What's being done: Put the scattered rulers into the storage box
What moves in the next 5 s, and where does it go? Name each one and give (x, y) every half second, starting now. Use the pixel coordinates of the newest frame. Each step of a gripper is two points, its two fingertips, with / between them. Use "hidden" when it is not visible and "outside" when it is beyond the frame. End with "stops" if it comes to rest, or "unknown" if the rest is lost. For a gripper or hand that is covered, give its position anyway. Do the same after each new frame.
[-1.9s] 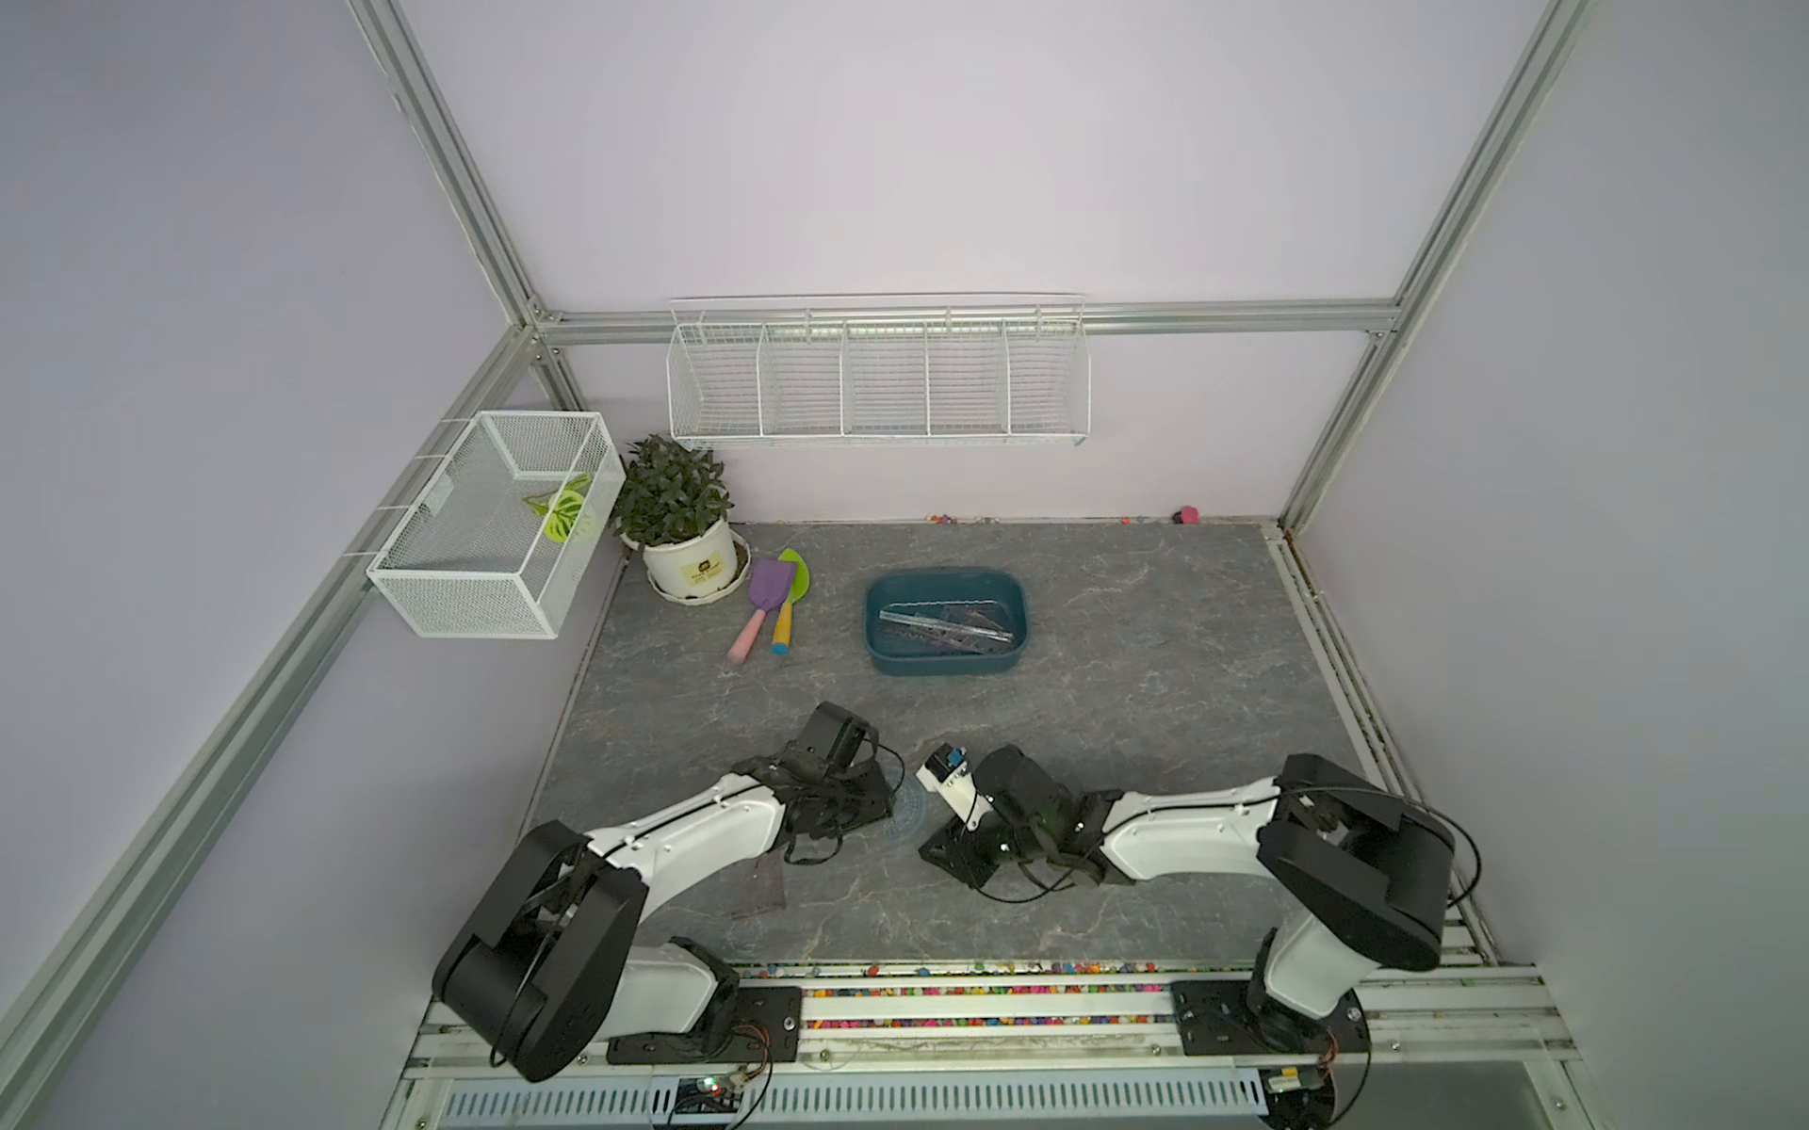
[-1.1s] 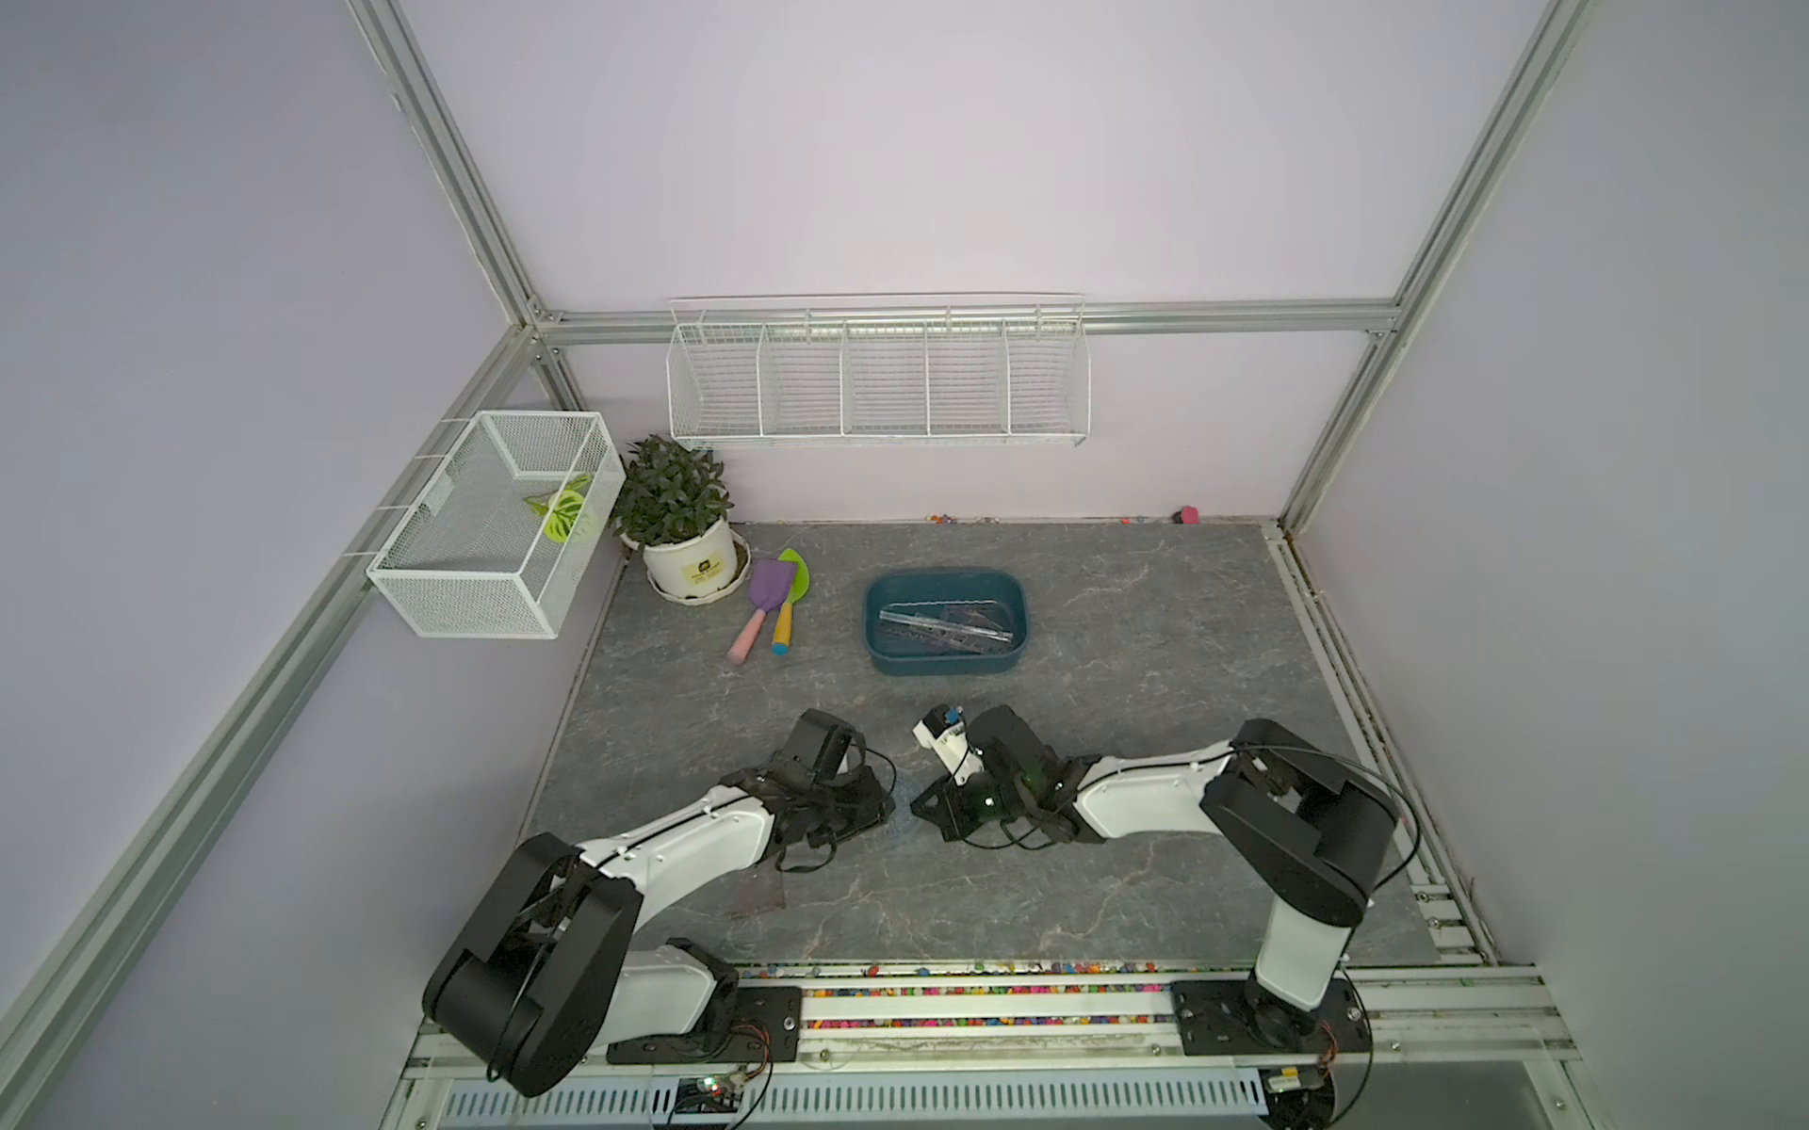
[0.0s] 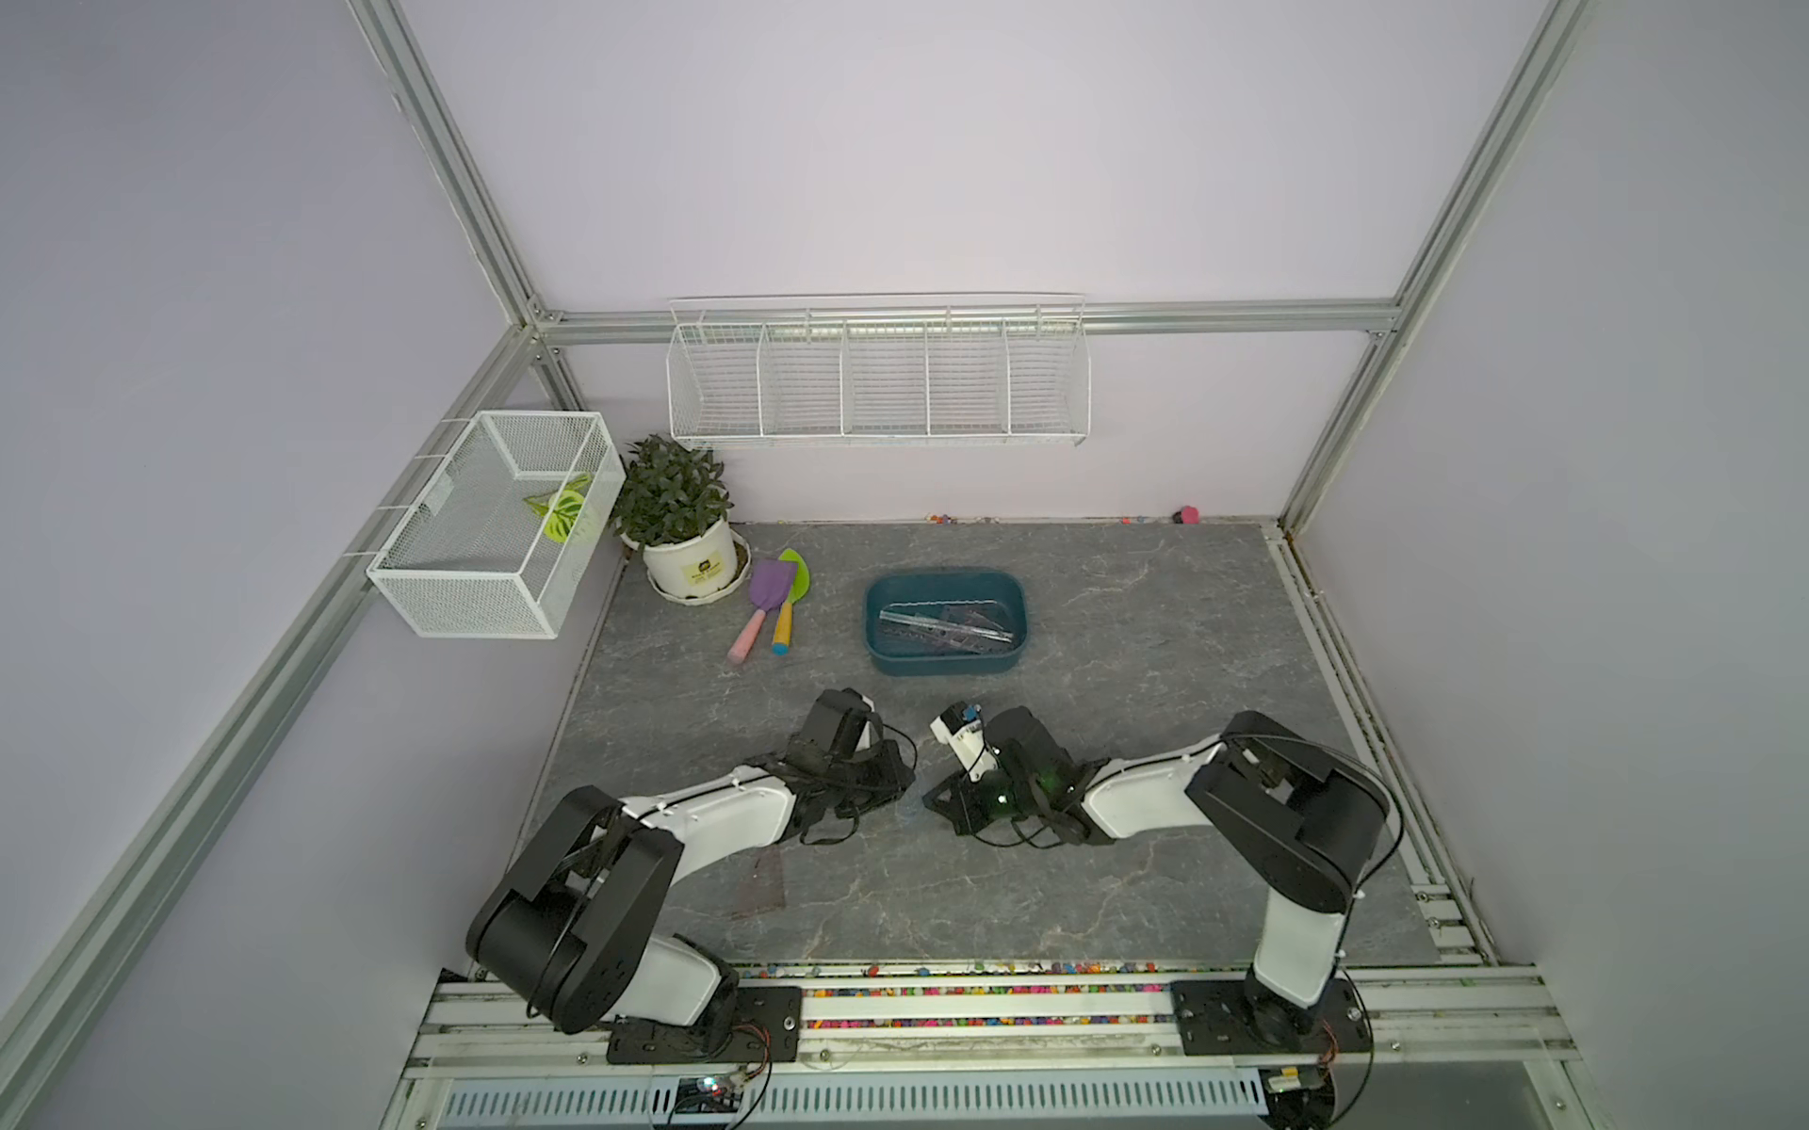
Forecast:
clear blue triangle ruler: (922, 791) (924, 736) (937, 609) (937, 629) stops
clear pink triangle ruler: (758, 879) (758, 879) (758, 879) (758, 879) (758, 879) (758, 879) (758, 879) (759, 877) (800, 867) (847, 839) (893, 811)
robot's left gripper: (908, 782)/(911, 780) (920, 708)/(923, 707) (940, 595)/(943, 594) (933, 620)/(948, 613) (871, 637)/(908, 621) (754, 818)/(783, 783) (661, 759)/(686, 720) (660, 759)/(687, 721) (671, 757)/(697, 720) (700, 765)/(726, 730) (776, 774)/(808, 747)
robot's right gripper: (925, 803)/(926, 802) (970, 778)/(971, 778) (992, 768)/(993, 768) (991, 767)/(992, 767) (985, 772)/(988, 771) (881, 839)/(898, 817) (777, 884)/(803, 843) (752, 886)/(777, 845) (797, 856)/(815, 827) (874, 799)/(895, 778) (899, 793)/(921, 775)

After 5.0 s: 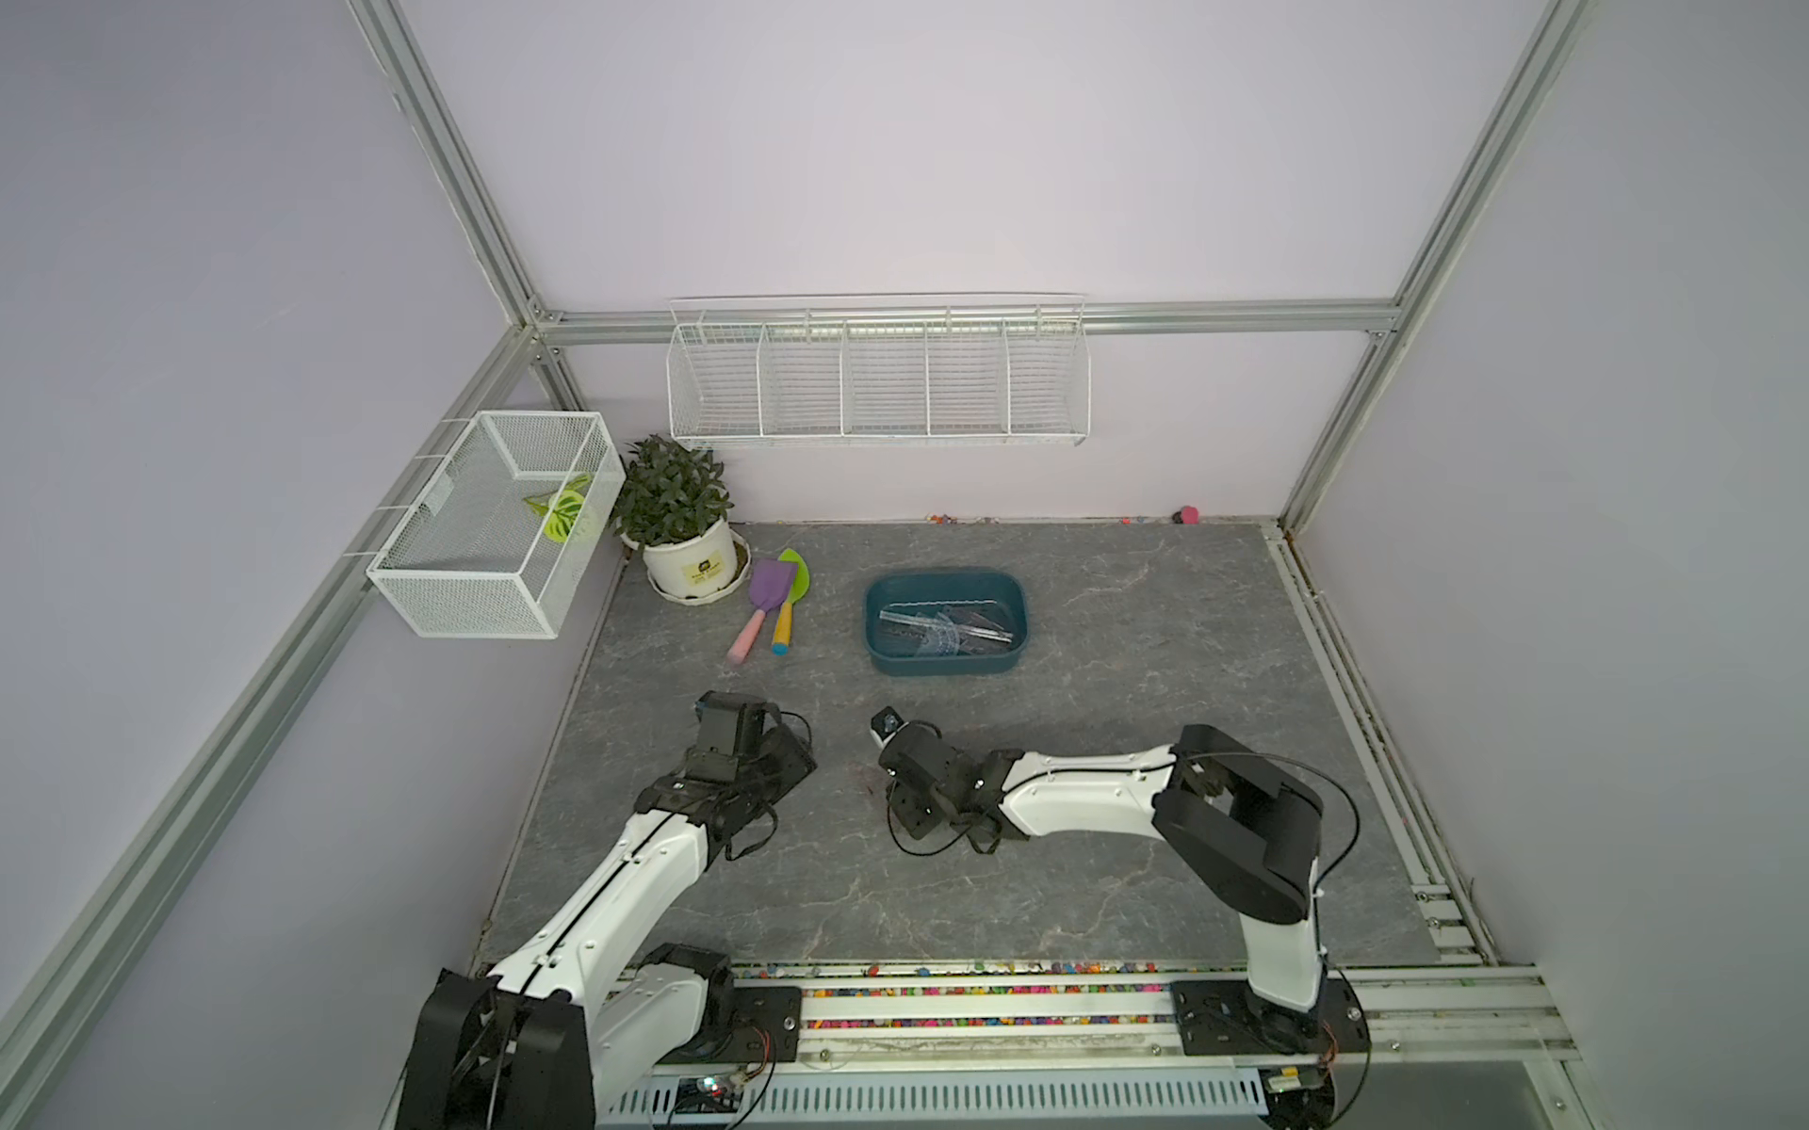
robot's left gripper: (776, 774)/(808, 747) (808, 797)/(841, 773) (867, 803)/(898, 784) (902, 775)/(928, 758) (897, 780)/(922, 767) (883, 794)/(908, 782) (896, 788)/(921, 775) (903, 786)/(916, 779) (899, 810)/(911, 803) (905, 805)/(922, 794) (887, 808)/(912, 795)
robot's right gripper: (899, 793)/(921, 775) (922, 801)/(945, 786) (940, 800)/(958, 792) (940, 794)/(955, 788) (941, 798)/(945, 797) (929, 796)/(931, 796) (928, 799)/(929, 799) (926, 797)/(927, 797) (925, 796)/(925, 796) (939, 811)/(940, 811) (944, 816)/(945, 816)

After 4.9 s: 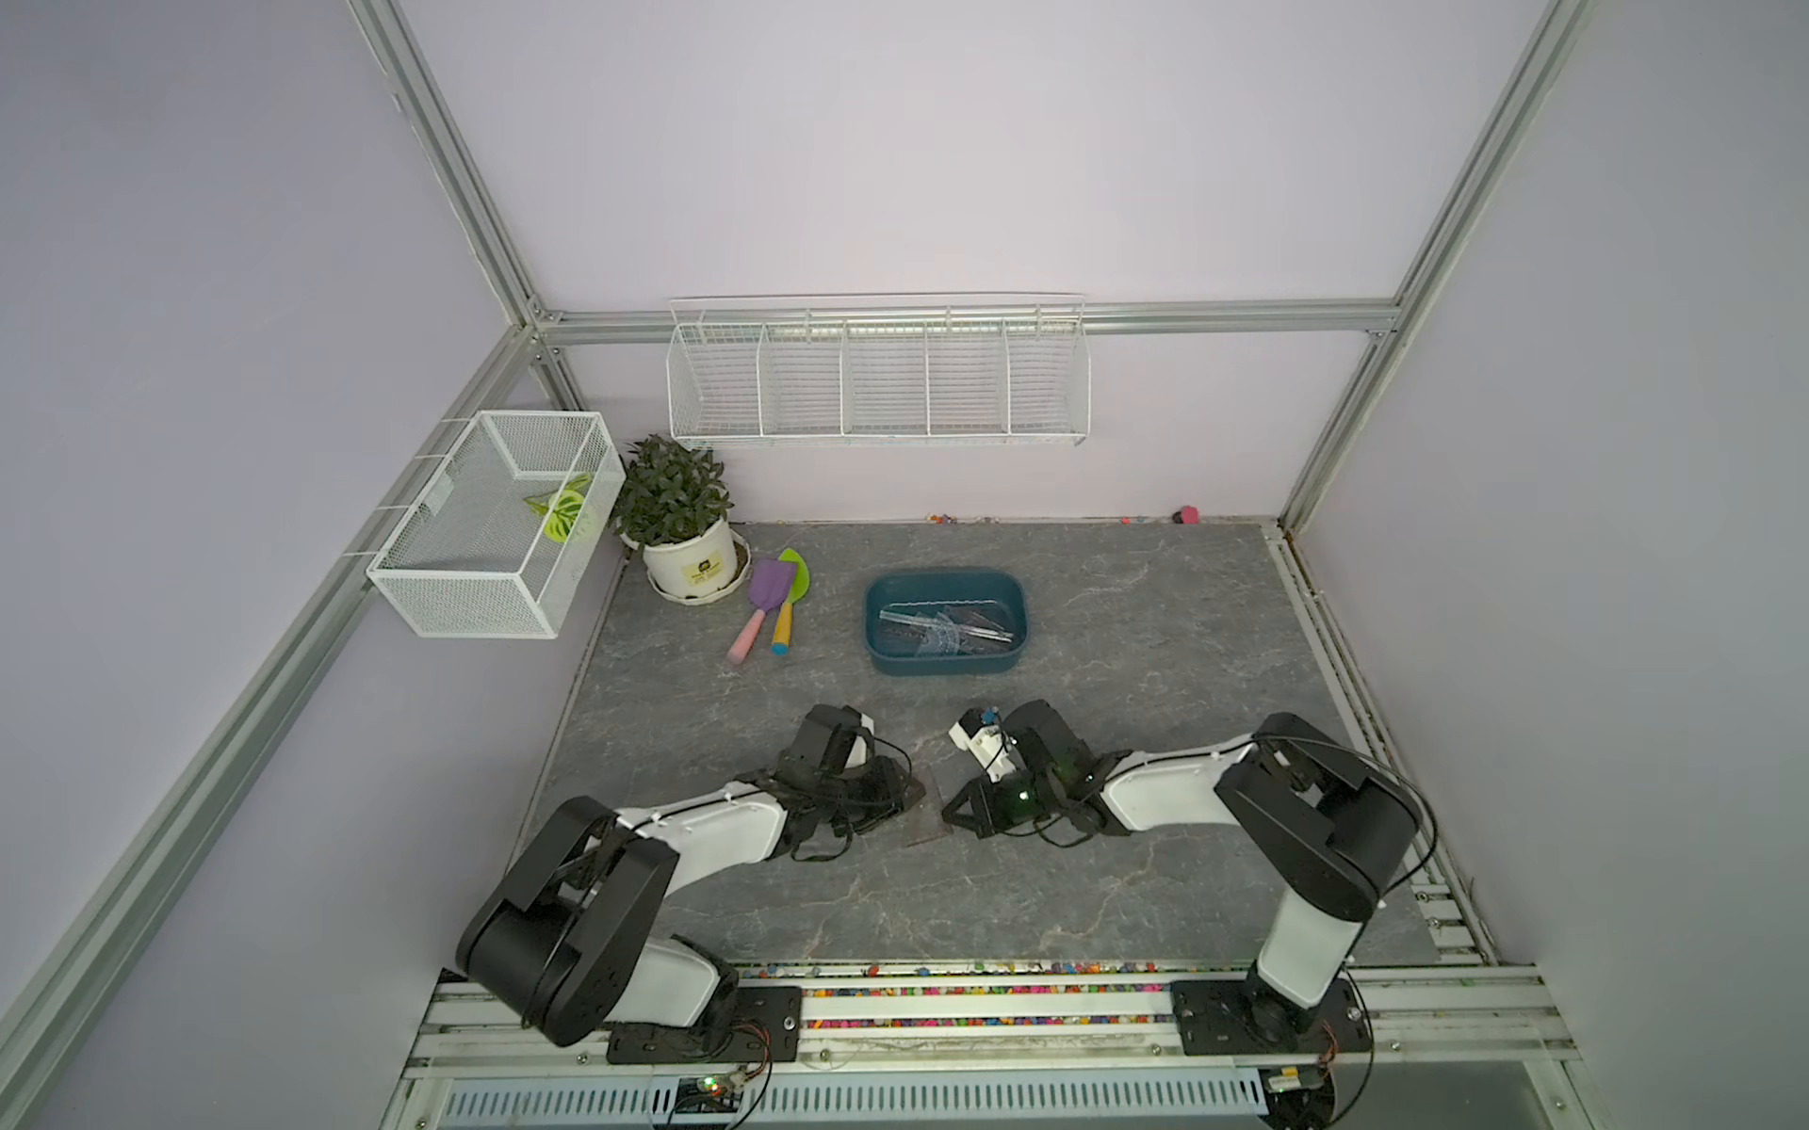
clear pink triangle ruler: (919, 811) (919, 811) (919, 811) (919, 811) (919, 811) (916, 805) (915, 739) (914, 672) (914, 619) stops
robot's left gripper: (900, 804)/(922, 792) (877, 812)/(904, 799) (893, 805)/(920, 791) (901, 808)/(927, 795) (911, 811)/(925, 804) (913, 798)/(915, 797) (925, 595)/(927, 594) (902, 610)/(912, 605) (878, 614)/(914, 600) (739, 661)/(808, 659) (697, 683)/(765, 678)
robot's right gripper: (944, 816)/(945, 816) (939, 807)/(940, 806) (939, 815)/(940, 815) (937, 815)/(938, 815) (935, 814)/(936, 814) (980, 799)/(980, 798) (1002, 780)/(1003, 780) (1007, 779)/(1008, 779) (1017, 757)/(1025, 758) (1146, 662)/(1218, 662) (1168, 692)/(1237, 694)

